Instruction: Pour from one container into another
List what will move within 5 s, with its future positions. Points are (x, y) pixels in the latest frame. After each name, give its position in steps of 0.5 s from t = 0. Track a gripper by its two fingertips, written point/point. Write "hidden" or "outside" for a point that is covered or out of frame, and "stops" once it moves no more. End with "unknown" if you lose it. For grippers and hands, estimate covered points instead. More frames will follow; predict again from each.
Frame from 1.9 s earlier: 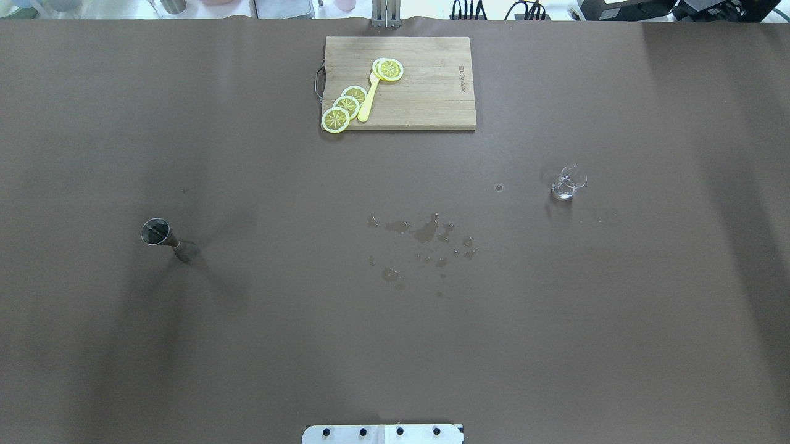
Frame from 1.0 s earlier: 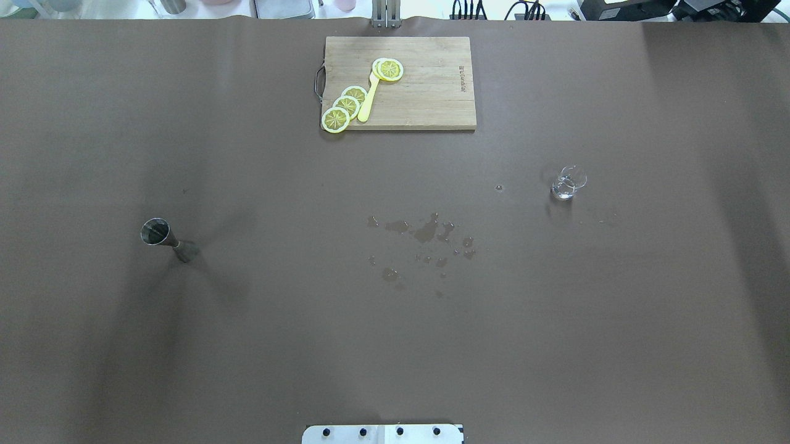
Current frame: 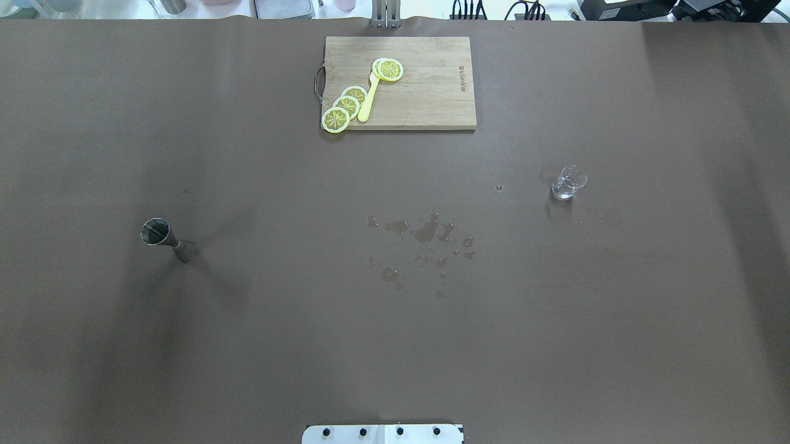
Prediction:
robot's left gripper: outside outside outside outside outside outside/(37, 191) (55, 250)/(120, 238) (82, 300)/(140, 284) (109, 318)/(166, 308) (108, 275)/(166, 268) (130, 260)/(183, 251)
robot's right gripper: outside outside outside outside (756, 144)/(785, 113) (723, 161)/(751, 122) (697, 181)/(716, 136) (665, 179)/(674, 135) (646, 177)/(650, 135) (647, 190)/(647, 149) (647, 197)/(644, 155)

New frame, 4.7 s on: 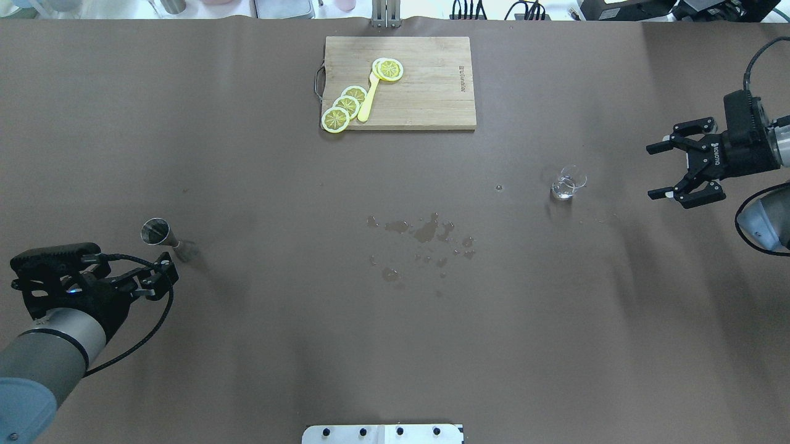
robot's left gripper: (112, 264)/(168, 257) (141, 259)/(191, 250) (145, 264)/(195, 256) (152, 264)/(199, 257) (149, 258)/(196, 252) (161, 257)/(207, 251) (157, 248)/(201, 244) (152, 242)/(194, 237) (151, 236)/(188, 232) (155, 234)/(185, 230) (169, 233)/(181, 231)
robot's right gripper: (648, 194)/(646, 153) (644, 197)/(641, 155) (615, 208)/(615, 166) (596, 211)/(597, 171) (588, 206)/(589, 167) (584, 205)/(585, 167) (577, 208)/(577, 170) (573, 207)/(574, 169) (568, 207)/(569, 170) stops

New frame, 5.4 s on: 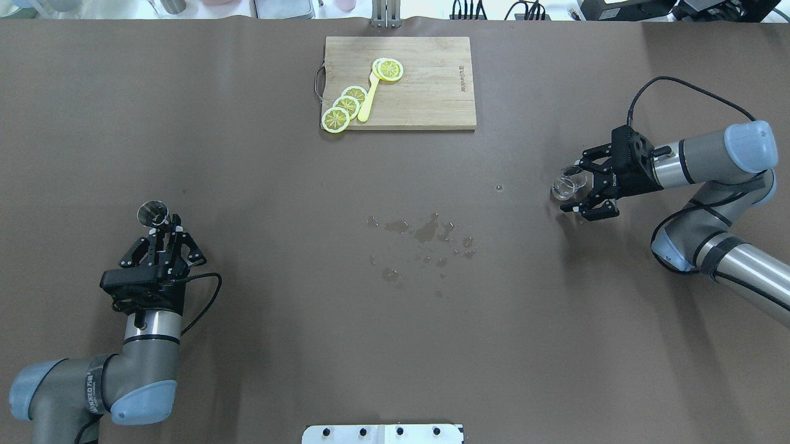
steel jigger: (164, 224) (180, 200) (244, 186) (294, 171) (315, 176) (333, 196) (352, 213) (369, 233) (381, 246) (380, 242) (379, 238)
small clear glass cup: (569, 184) (569, 185) (568, 186) (578, 174) (588, 151) (581, 124) (570, 107) (561, 96) (552, 90) (546, 96) (537, 107)
robot's left gripper: (167, 217)/(178, 216) (183, 195)/(195, 196) (243, 187)/(253, 190) (301, 167)/(310, 172) (318, 176)/(326, 183) (338, 196)/(345, 204) (353, 208)/(359, 216) (381, 239)/(386, 249) (387, 247)/(391, 257) (387, 243)/(391, 253) (383, 236)/(388, 246)
robot's right gripper: (561, 208)/(563, 174) (559, 205)/(560, 177) (557, 201)/(558, 181) (563, 191)/(564, 171) (575, 166)/(576, 146) (563, 139)/(568, 118) (546, 120)/(552, 97) (539, 113)/(547, 90) (541, 113)/(549, 89) (545, 115)/(553, 90) (525, 135)/(532, 109)

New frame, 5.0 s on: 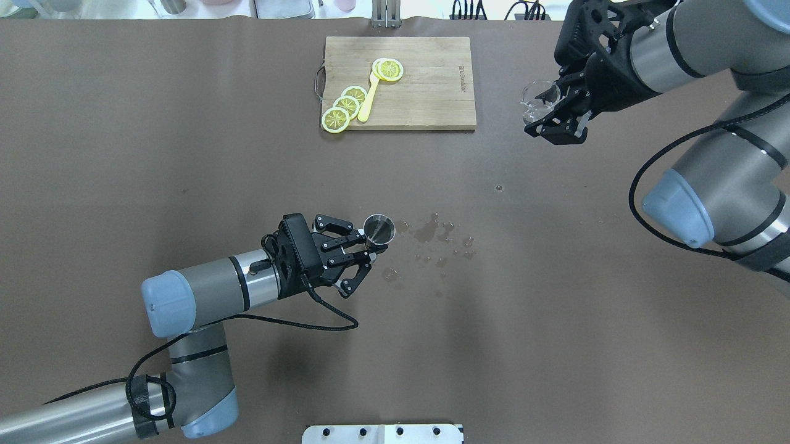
steel jigger: (379, 238) (377, 232) (377, 232) (377, 232) (377, 232) (377, 233) (377, 233) (377, 232) (375, 230) (373, 226) (370, 223)
small clear glass cup: (541, 102) (499, 150) (461, 175) (436, 184) (423, 186) (413, 186) (410, 190) (407, 193) (404, 195) stops
robot's left gripper: (383, 236)/(388, 246) (381, 230)/(386, 241) (381, 230)/(386, 240) (381, 230)/(386, 240) (381, 230)/(386, 241) (381, 231)/(386, 241) (382, 231)/(386, 241) (381, 230)/(386, 240) (379, 227)/(384, 238) (379, 227)/(384, 237) (374, 219)/(379, 229)
robot's right gripper: (528, 132)/(536, 106) (494, 179)/(497, 150) (459, 203)/(459, 174) (438, 210)/(438, 181) (425, 215)/(425, 186) (422, 213)/(422, 184) (424, 211)/(426, 183) (422, 213)/(423, 185) (416, 217)/(417, 189) stops

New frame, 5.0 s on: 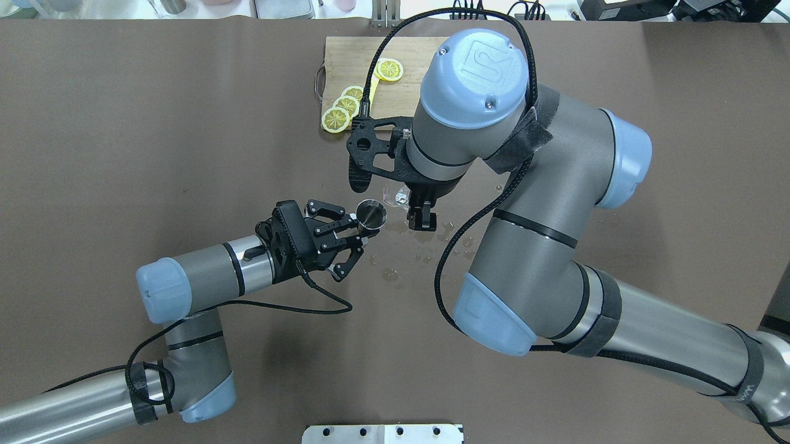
small clear glass cup: (399, 196) (399, 195) (399, 193) (403, 190) (407, 188) (407, 186) (402, 184) (393, 180) (391, 175) (388, 188) (386, 196)
robot's right gripper: (413, 217)/(414, 188) (414, 215)/(415, 187) (415, 214)/(415, 185) (419, 211)/(420, 182) (425, 208)/(426, 179) (426, 206)/(427, 176) (420, 205)/(421, 176) (411, 200)/(412, 171) (412, 192)/(414, 162) (411, 201)/(412, 171) (417, 213)/(417, 183)

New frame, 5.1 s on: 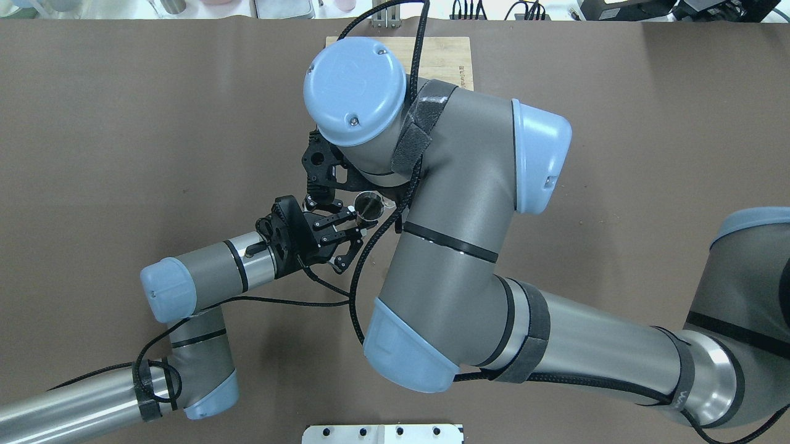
robot's right gripper: (418, 213)/(417, 183) (419, 215)/(418, 185) (421, 218)/(418, 188) (416, 218)/(413, 188) (417, 218)/(413, 188) (414, 214)/(410, 185) (415, 213)/(411, 183) (417, 212)/(413, 182) (417, 212)/(412, 183) (413, 221)/(408, 192) (409, 225)/(404, 195)

